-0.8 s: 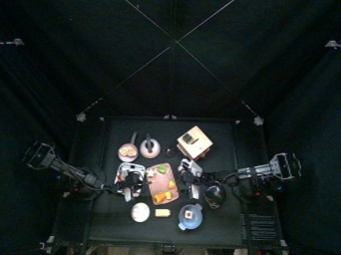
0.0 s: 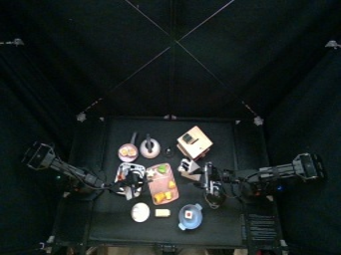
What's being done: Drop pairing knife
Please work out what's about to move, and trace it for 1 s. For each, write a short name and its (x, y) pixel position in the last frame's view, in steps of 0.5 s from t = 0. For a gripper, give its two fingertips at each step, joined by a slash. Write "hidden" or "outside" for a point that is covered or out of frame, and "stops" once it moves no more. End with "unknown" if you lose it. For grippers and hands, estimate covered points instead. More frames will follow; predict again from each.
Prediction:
paring knife: (152, 180) (149, 165) (137, 161)
robot's left gripper: (145, 179)/(146, 184) (138, 167)/(140, 171) (130, 167)/(133, 170)

